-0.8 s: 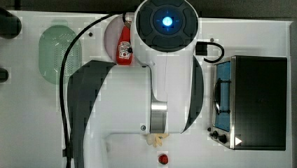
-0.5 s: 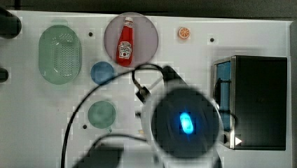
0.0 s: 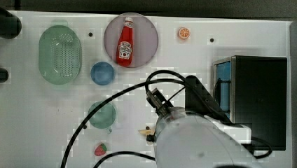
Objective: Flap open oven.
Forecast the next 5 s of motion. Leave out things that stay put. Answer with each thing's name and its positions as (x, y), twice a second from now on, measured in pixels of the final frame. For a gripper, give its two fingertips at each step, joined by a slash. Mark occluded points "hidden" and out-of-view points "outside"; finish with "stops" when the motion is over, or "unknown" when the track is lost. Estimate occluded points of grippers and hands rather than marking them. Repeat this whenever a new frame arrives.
blue oven door with black handle: (223, 96) (223, 96) (223, 96) (223, 96) (223, 96) (223, 96) (223, 96) (223, 96) (218, 96) (207, 95) (198, 95)
gripper: (180, 126)/(160, 100) (171, 116)/(164, 108) (192, 106)/(183, 101) (231, 104)/(221, 101) (238, 97)/(230, 96) (235, 98)/(226, 98) (230, 99)/(223, 98) (231, 99)/(223, 99) (222, 95)/(214, 96) (200, 92)/(193, 93) (184, 97)/(178, 97)

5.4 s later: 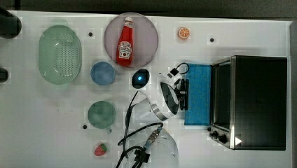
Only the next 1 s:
gripper: (183, 96)/(177, 97) (181, 96)/(175, 96) (169, 86)/(163, 83)

